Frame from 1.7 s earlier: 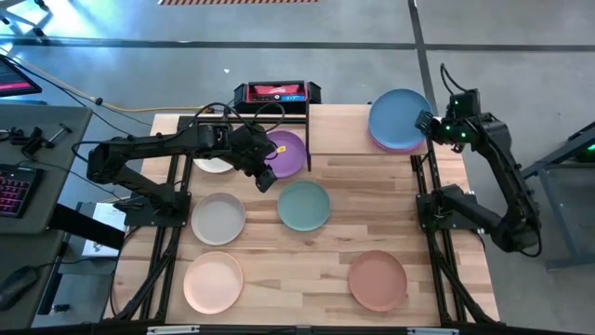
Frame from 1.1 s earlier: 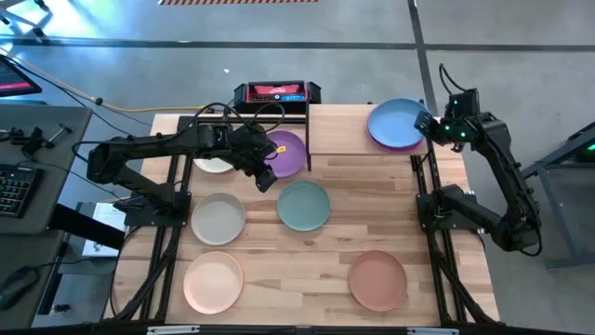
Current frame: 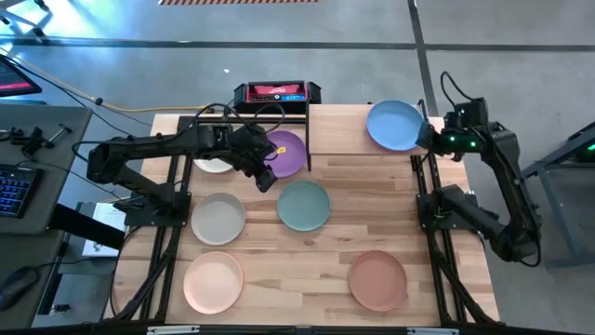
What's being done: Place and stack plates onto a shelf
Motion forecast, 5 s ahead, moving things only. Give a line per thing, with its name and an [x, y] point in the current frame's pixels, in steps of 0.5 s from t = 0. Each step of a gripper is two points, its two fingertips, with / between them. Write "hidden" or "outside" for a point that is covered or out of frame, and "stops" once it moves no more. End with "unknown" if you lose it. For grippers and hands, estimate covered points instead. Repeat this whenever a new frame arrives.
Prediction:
robot's left gripper: [273, 175]/[277, 180] [262, 192]/[265, 197] [258, 201]/[261, 207] [256, 201]/[259, 207] [260, 189]/[261, 196] [265, 174]/[265, 181] [267, 176]/[265, 183] [263, 169]/[262, 175] stops
robot's right gripper: [416, 143]/[419, 145] [411, 157]/[413, 158] [406, 143]/[407, 143] [383, 129]/[383, 128] [361, 156]/[361, 154] [358, 174]/[357, 171] stops

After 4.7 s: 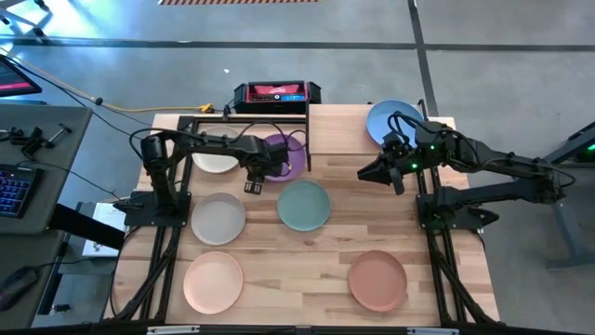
purple plate: [280, 157] [279, 154] [272, 149] [272, 151] [279, 152] [286, 153] [292, 157] [299, 167] [302, 174] stops
robot's left gripper: [260, 170]/[259, 176] [264, 168]/[262, 173] [263, 171]/[263, 172] [265, 168]/[265, 168] [260, 156]/[260, 156] [261, 177]/[261, 177] [274, 182]/[274, 182] [279, 189]/[279, 189] stops
robot's right gripper: [358, 177]/[358, 174] [358, 176]/[358, 173] [357, 174]/[357, 171] [357, 170]/[357, 167] [355, 161]/[356, 157] [346, 146]/[348, 143] [342, 146]/[345, 142] [345, 155]/[350, 152] [334, 167]/[339, 164] [328, 170]/[334, 167] [330, 167]/[330, 167]

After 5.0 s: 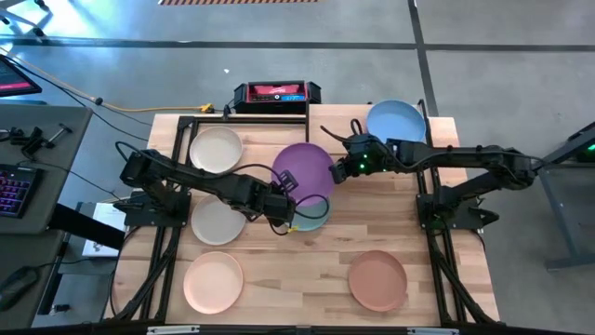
purple plate: [303, 174] [303, 173] [304, 176] [306, 173] [316, 163] [325, 154] [358, 134] [380, 126] [390, 122] [395, 121] [396, 122]
robot's left gripper: [280, 192]/[280, 192] [282, 190]/[281, 191] [282, 200]/[281, 201] [282, 195]/[279, 202] [289, 186]/[287, 195] [286, 180]/[285, 189] [279, 174]/[279, 182] [270, 173]/[270, 182] [251, 157]/[251, 166] [237, 141]/[239, 151] [234, 140]/[236, 149]
robot's right gripper: [330, 167]/[330, 167] [331, 166]/[331, 166] [330, 166]/[330, 166] [330, 165]/[330, 165] [332, 159]/[332, 159] [352, 146]/[352, 146] [385, 132]/[385, 132] [410, 129]/[410, 129] [419, 130]/[419, 130] [421, 132]/[421, 132] [423, 134]/[423, 134]

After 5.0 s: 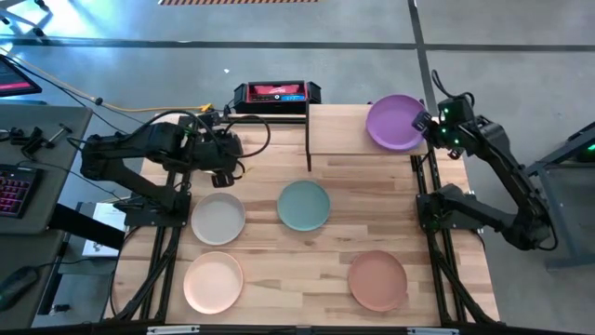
robot's left gripper: [234, 140]/[236, 149] [234, 140]/[236, 149] [234, 140]/[236, 149] [234, 144]/[237, 153] [230, 155]/[233, 163] [228, 156]/[234, 163] [225, 141]/[230, 148] [220, 132]/[226, 139] [212, 132]/[218, 138] [219, 153]/[225, 158] [219, 165]/[224, 170]
robot's right gripper: [423, 134]/[423, 134] [422, 133]/[425, 135] [418, 133]/[423, 137] [401, 133]/[405, 136] [389, 148]/[392, 149] [376, 153]/[377, 152] [368, 150]/[367, 145] [343, 161]/[342, 156] [332, 179]/[332, 174] stops

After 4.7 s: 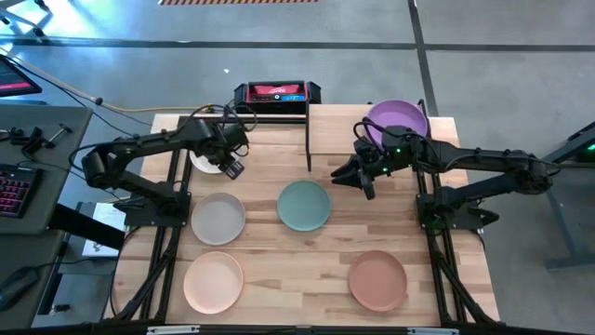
white plate: [216, 150] [216, 150] [214, 152] [212, 154] [207, 154] [207, 155] [217, 158] [237, 162] [257, 167] [277, 171] [285, 189]
robot's left gripper: [220, 159]/[226, 163] [219, 167]/[224, 172] [215, 172]/[220, 177] [213, 175]/[218, 180] [217, 174]/[220, 176] [218, 178]/[218, 178] [228, 178]/[228, 178] [237, 186]/[237, 186] [248, 191]/[248, 191] [260, 195]/[260, 195] [261, 208]/[261, 208]
robot's right gripper: [332, 181]/[332, 176] [332, 181]/[332, 176] [332, 181]/[332, 176] [332, 181]/[332, 176] [332, 181]/[332, 176] [332, 181]/[332, 176] [331, 173]/[331, 168] [331, 158]/[334, 153] [330, 152]/[332, 147] [327, 162]/[329, 159] [319, 179]/[322, 177]

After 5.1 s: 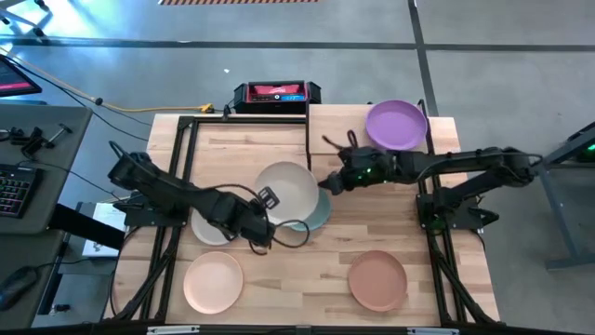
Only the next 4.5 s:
white plate: [286, 193] [288, 197] [291, 197] [292, 198] [295, 201] [311, 191] [335, 172] [358, 153] [387, 135] [405, 119]
robot's left gripper: [261, 210]/[261, 210] [263, 213]/[263, 213] [267, 215]/[267, 215] [269, 215]/[269, 215] [270, 218]/[267, 222] [268, 219]/[266, 229] [252, 205]/[250, 214] [249, 199]/[248, 208] [245, 193]/[244, 202] [246, 188]/[245, 198]
robot's right gripper: [318, 184]/[322, 183] [315, 196]/[320, 195] [314, 196]/[316, 195] [315, 193]/[315, 193] [316, 192]/[316, 192] [323, 191]/[323, 191] [346, 177]/[346, 177] [380, 157]/[380, 157] [413, 149]/[413, 149] [425, 139]/[425, 139]

